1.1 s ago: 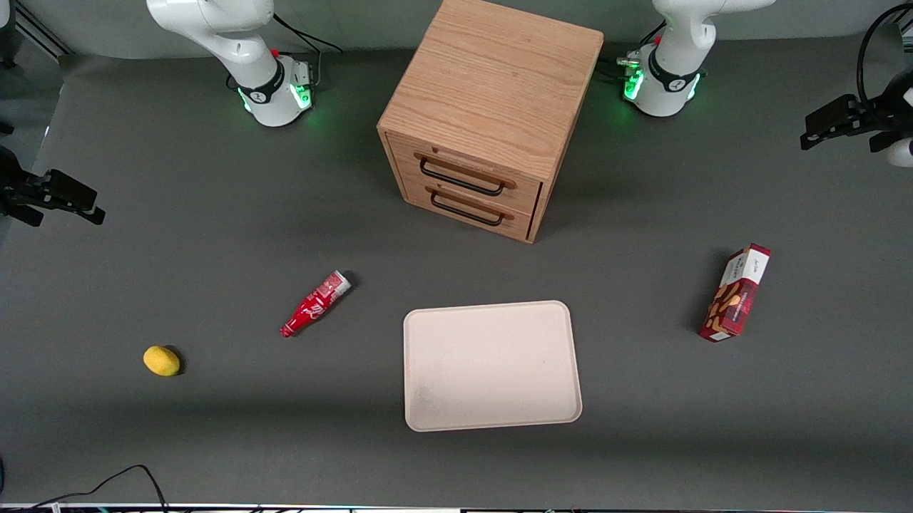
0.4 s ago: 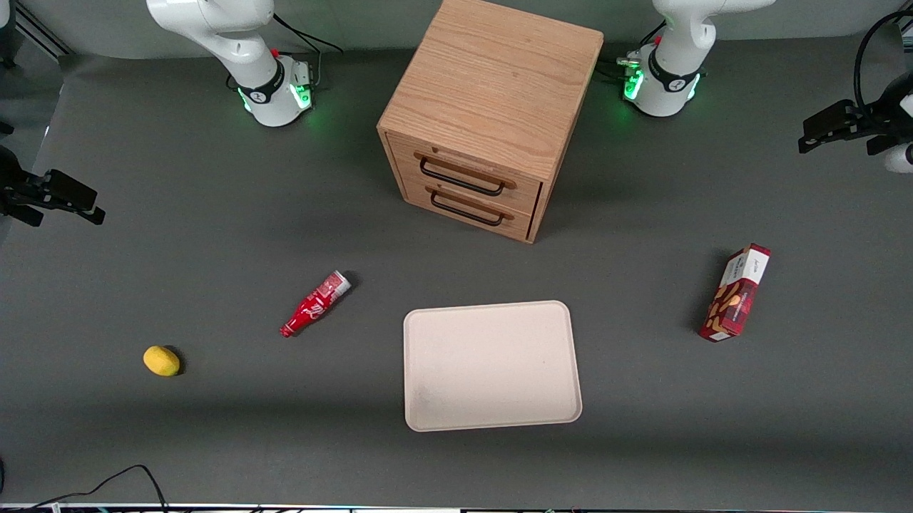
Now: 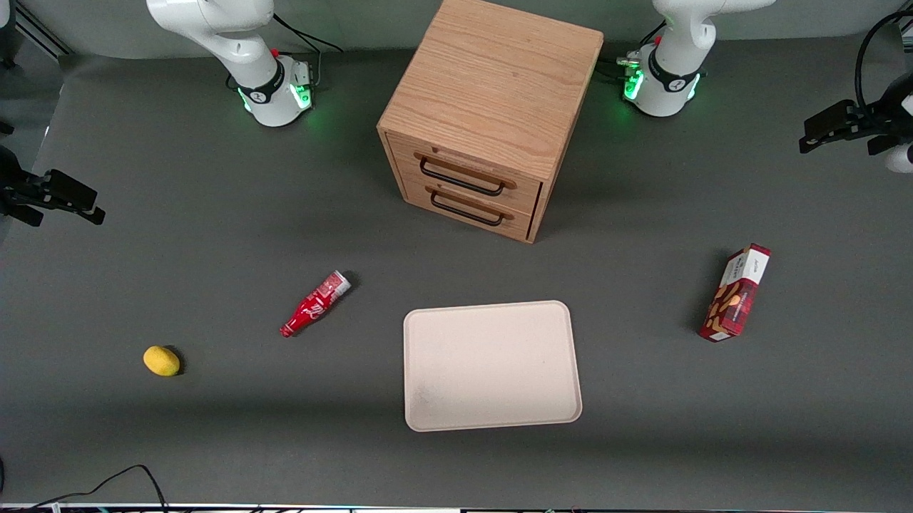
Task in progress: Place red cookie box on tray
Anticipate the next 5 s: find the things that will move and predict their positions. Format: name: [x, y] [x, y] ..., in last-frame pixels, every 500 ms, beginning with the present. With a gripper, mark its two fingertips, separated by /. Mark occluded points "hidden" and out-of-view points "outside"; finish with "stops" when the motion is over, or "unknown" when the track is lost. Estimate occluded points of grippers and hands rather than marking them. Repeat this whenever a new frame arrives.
red cookie box: [736, 292] [736, 292] [736, 292] [736, 292] [736, 292] [742, 291] [752, 289] [777, 267] [754, 233] [646, 260] [584, 323]
gripper: [802, 148]/[866, 149] [843, 151]/[906, 164] [817, 221]/[866, 244] [751, 263]/[790, 283] [720, 279]/[756, 299] [723, 289]/[739, 298] [730, 293]/[739, 298] [774, 274]/[784, 279] [754, 224]/[767, 226] [624, 262]/[636, 261] [574, 333]/[584, 331]

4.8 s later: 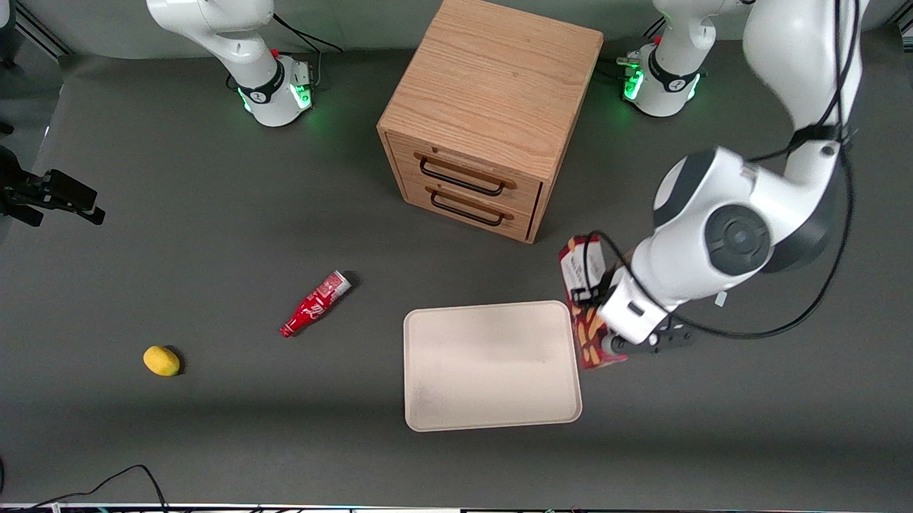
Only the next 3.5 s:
red cookie box: [593, 302] [573, 346] [566, 346] stops
gripper: [584, 303]/[595, 302] [569, 349]/[579, 347] [561, 349]/[571, 348] [552, 348]/[568, 347] [553, 350]/[595, 343] [620, 293]/[673, 281] [781, 196]/[845, 192] [810, 159]/[873, 158]

